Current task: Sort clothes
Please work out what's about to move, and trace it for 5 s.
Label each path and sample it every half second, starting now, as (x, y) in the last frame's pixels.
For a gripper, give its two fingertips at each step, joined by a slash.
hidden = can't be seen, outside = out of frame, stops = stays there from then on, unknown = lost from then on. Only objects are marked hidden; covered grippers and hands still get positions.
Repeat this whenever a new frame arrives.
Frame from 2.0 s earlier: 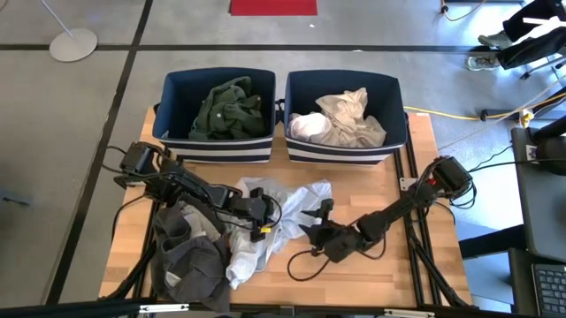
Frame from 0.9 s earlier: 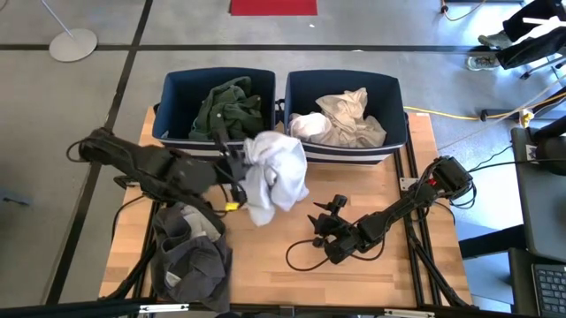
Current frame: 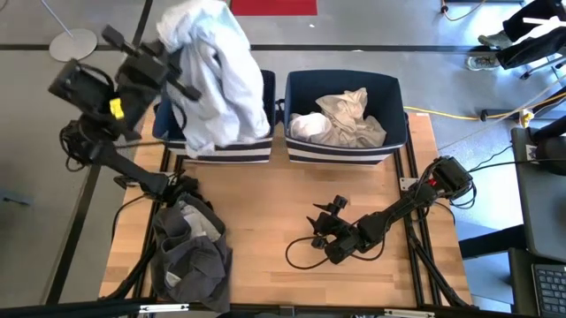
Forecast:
pale blue-white shirt: (218, 79) (215, 60) (220, 95) (221, 106) (222, 113) stops
robot's left gripper: (181, 29)/(185, 32) (194, 16)/(198, 19) (221, 59)/(223, 61) (232, 97)/(233, 99) (230, 117)/(231, 119) (223, 106)/(229, 114) (215, 91)/(224, 100) (217, 152)/(221, 164) (205, 206)/(208, 218) (190, 231)/(195, 242) (191, 240)/(194, 250)

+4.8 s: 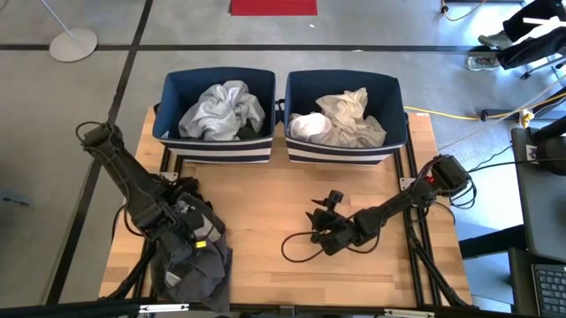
dark grey garment: (192, 253) (192, 254) (214, 243) (225, 235) (230, 232) (230, 232) (230, 232) (234, 239) (238, 246) (241, 253) (246, 254)
small black garment with tag: (188, 199) (188, 199) (195, 197) (198, 196) (200, 196) (200, 196) (200, 196) (205, 199) (210, 201) (215, 204) (222, 208)
robot's left gripper: (190, 235)/(194, 246) (195, 245)/(196, 250) (223, 228)/(223, 228) (243, 206)/(243, 206) (239, 207)/(241, 218) (217, 209)/(221, 220) (203, 209)/(209, 219) (209, 206)/(215, 214) (216, 211)/(220, 216) (228, 230)/(228, 230) (241, 236)/(241, 236)

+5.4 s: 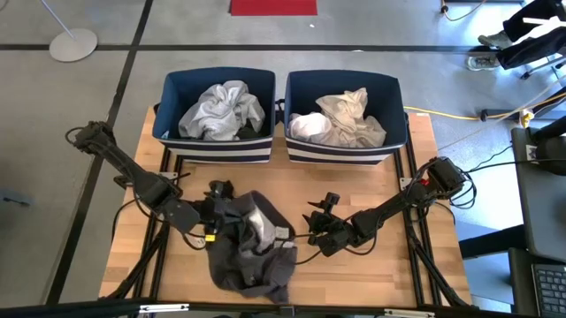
dark grey garment: (251, 247) (252, 189) (244, 174) (220, 131) (195, 87) (210, 117) (211, 129) (216, 127) stops
robot's left gripper: (244, 219)/(244, 219) (244, 180)/(244, 180) (235, 132)/(235, 132) (194, 52)/(194, 52) outside (219, 48)/(219, 48) (235, 95)/(236, 96) (244, 113)/(245, 115) (240, 96)/(245, 101) (225, 97)/(230, 104) (209, 146)/(212, 154)

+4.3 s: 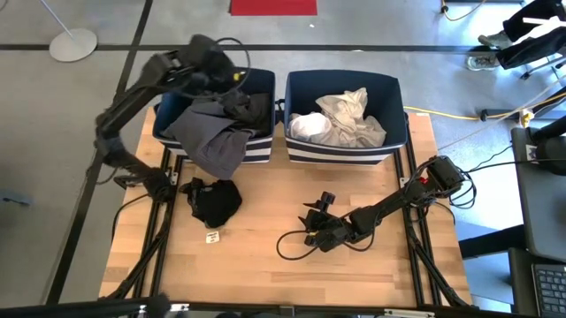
robot's left gripper: (233, 82)/(238, 88) (217, 130)/(220, 138) (201, 170)/(204, 178) (211, 181)/(214, 189) (207, 131)/(213, 138) (202, 110)/(209, 116) (217, 92)/(224, 97) (223, 108)/(229, 113) (227, 117)/(232, 122) (223, 105)/(228, 109) (207, 85)/(213, 90)

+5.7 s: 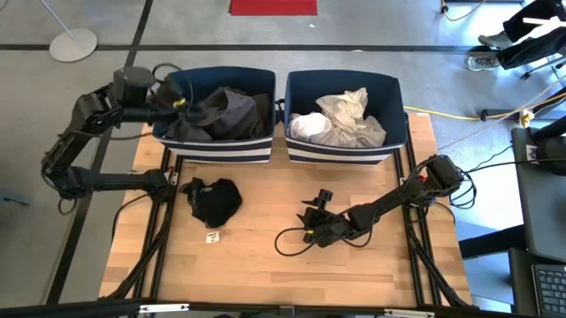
small black garment with tag: (213, 201) (213, 201) (213, 201) (213, 201) (213, 201) (213, 201) (215, 201) (221, 205) (228, 209) (240, 213) (250, 212)
robot's left gripper: (204, 107)/(207, 113) (200, 143)/(202, 149) (214, 179)/(214, 187) (213, 203)/(214, 211) (208, 203)/(211, 210) (200, 198)/(207, 209) (200, 196)/(209, 206) (204, 197)/(213, 207) (216, 205)/(218, 209) (229, 211)/(229, 212) (240, 206)/(241, 207)
robot's right gripper: (297, 214)/(301, 202) (297, 214)/(302, 202) (297, 214)/(302, 202) (297, 214)/(302, 202) (297, 214)/(301, 202) (297, 214)/(301, 202) (297, 214)/(301, 202) (297, 214)/(301, 202) (297, 214)/(301, 202) (297, 214)/(301, 202) (285, 213)/(291, 201)

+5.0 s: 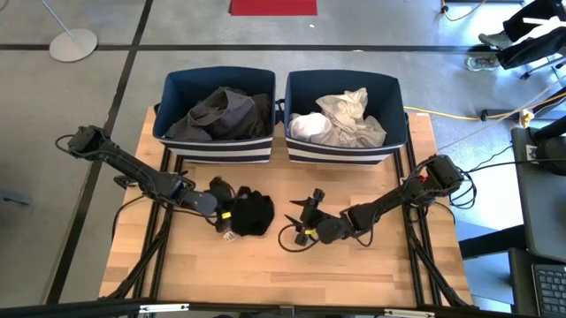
small black garment with tag: (250, 212) (256, 213) (258, 214) (257, 215) (256, 216) (254, 217) (261, 204) (287, 168) (329, 108) (336, 109) (343, 110)
robot's left gripper: (240, 206)/(241, 207) (247, 206)/(247, 208) (250, 206)/(250, 208) (253, 210)/(252, 212) (253, 210)/(252, 211) (253, 209)/(253, 212) (240, 199)/(239, 211) (236, 200)/(236, 210) stops
robot's right gripper: (285, 213)/(291, 201) (272, 215)/(278, 196) (253, 215)/(260, 195) (249, 221)/(252, 204) (248, 216)/(249, 208) (249, 214)/(249, 211) (257, 202)/(258, 199) (282, 165)/(284, 162) (330, 97)/(332, 94) (345, 76)/(348, 74) (337, 88)/(347, 82)

